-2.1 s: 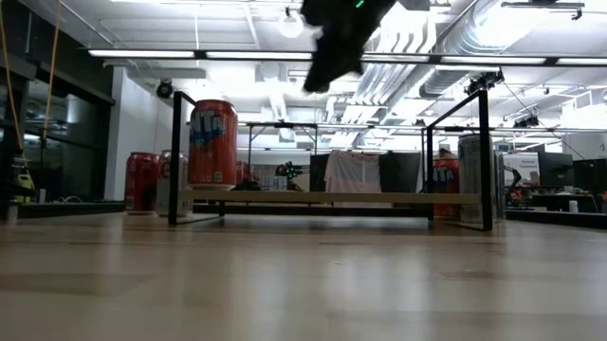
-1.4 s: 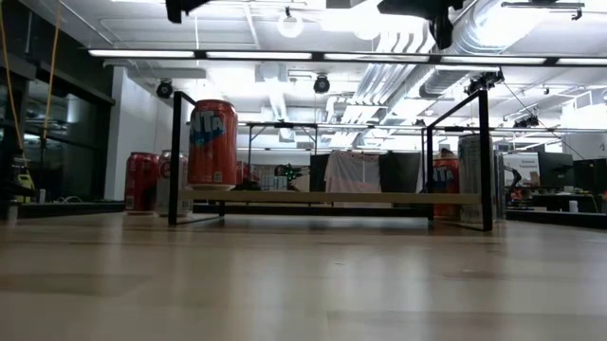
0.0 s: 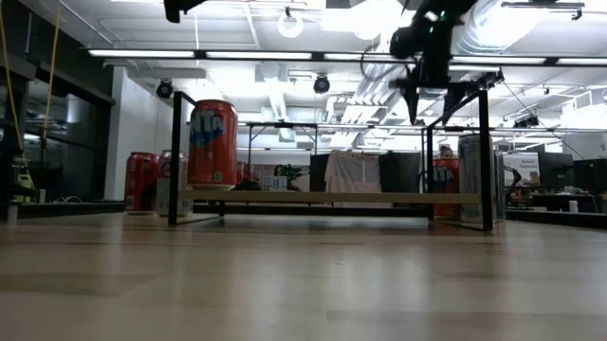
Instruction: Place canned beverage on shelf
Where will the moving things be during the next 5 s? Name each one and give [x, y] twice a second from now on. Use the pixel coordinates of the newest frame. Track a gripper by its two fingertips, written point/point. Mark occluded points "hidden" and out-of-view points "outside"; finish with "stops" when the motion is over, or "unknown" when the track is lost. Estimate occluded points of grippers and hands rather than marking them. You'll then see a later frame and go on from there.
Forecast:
orange Fanta can: [446, 189] [446, 189] [446, 189] [445, 187] [417, 150] [366, 94] [352, 109] [357, 142] [360, 148] stops
robot's right gripper: [415, 127]/[444, 127] [432, 161]/[464, 158] [428, 169]/[460, 166] [429, 176]/[457, 172] [407, 138]/[430, 138] [358, 52]/[374, 64] [352, 106]/[367, 110] [343, 119]/[357, 122] [347, 131]/[364, 133] [341, 132]/[362, 135] [341, 131]/[360, 135]

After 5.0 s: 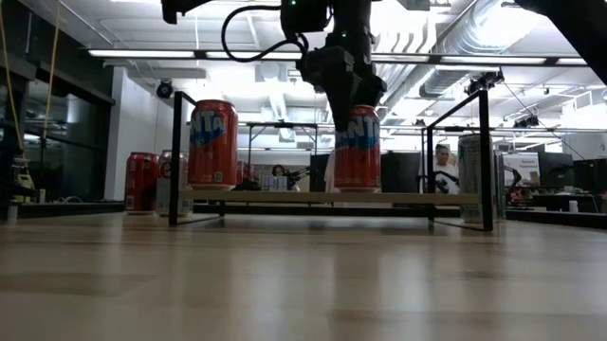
orange Fanta can: [358, 149] [358, 149] [358, 149] [357, 149] [357, 149] [357, 149] [350, 149] [334, 150] [310, 151] [281, 152] [268, 153]
robot's right gripper: [341, 131]/[360, 135] [338, 130]/[357, 134] [332, 70]/[350, 76] [399, 51]/[410, 71] [399, 98]/[404, 107] [388, 134]/[388, 134] [366, 136]/[366, 136] [360, 134]/[360, 134] [333, 150]/[333, 150] [303, 145]/[303, 145] [290, 131]/[290, 131]

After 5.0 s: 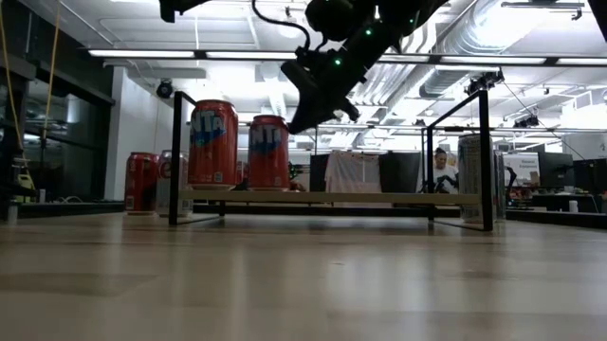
orange Fanta can: [268, 153] [247, 152] [241, 152] [240, 152] [238, 152] [234, 152] stops
robot's right gripper: [290, 131]/[290, 131] [268, 140]/[268, 140] [259, 127]/[259, 127] [269, 132]/[269, 132] [261, 142]/[261, 142] [251, 136]/[251, 136] [276, 132]/[276, 132] [334, 48]/[334, 48] outside stops

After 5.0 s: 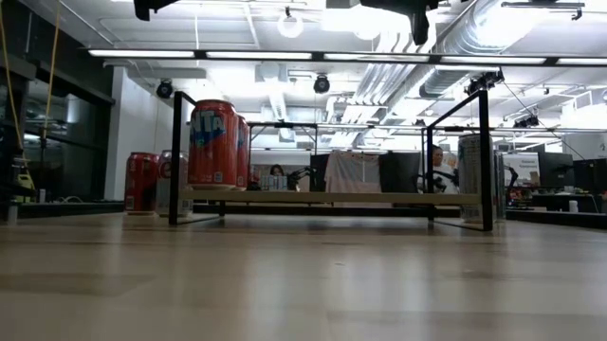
robot's right gripper: [359, 2]/[359, 2] [360, 7]/[360, 7] [360, 8]/[360, 8] [359, 2]/[363, 17] outside/[371, 27] outside/[483, 18] outside outside outside outside outside

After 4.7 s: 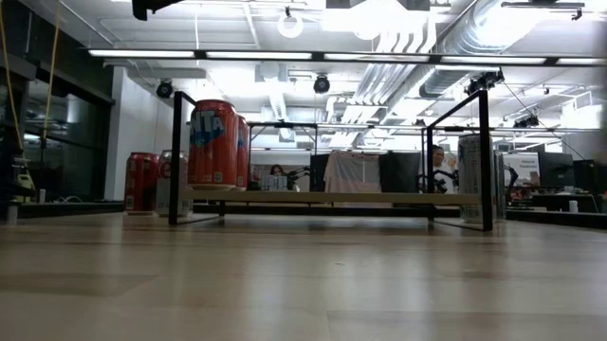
tall slim white can: hidden [396, 55] [347, 115] [349, 119] [410, 117] [433, 134] [429, 136] [425, 136] [424, 136] [422, 136] [418, 136]
robot's right gripper: outside [398, 13]/[418, 32] [353, 80]/[370, 92] [354, 78]/[371, 91] [411, 74]/[427, 86] [428, 96]/[446, 104] [414, 99]/[437, 108] [406, 88]/[425, 100] [405, 62]/[423, 77] [417, 66]/[451, 83] [398, 87]/[434, 101]

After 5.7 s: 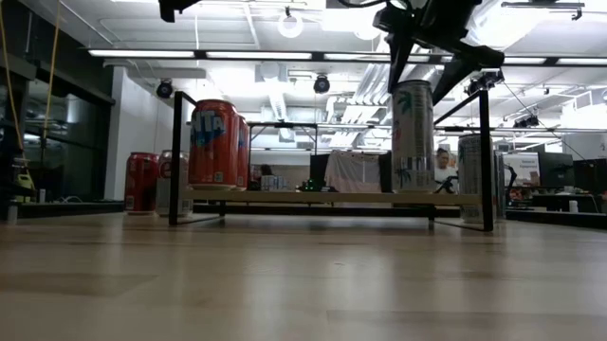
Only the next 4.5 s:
tall slim white can: [413, 136] [401, 136] [363, 120] [310, 99] [285, 105] [273, 120] [261, 127] [268, 134] [264, 131] [264, 132]
robot's right gripper: [391, 95]/[427, 108] [389, 98]/[420, 109] [336, 62]/[358, 84] [305, 41]/[321, 65] [277, 54]/[287, 75] [265, 73]/[277, 94] [258, 74]/[270, 97] [261, 82]/[274, 103] stops

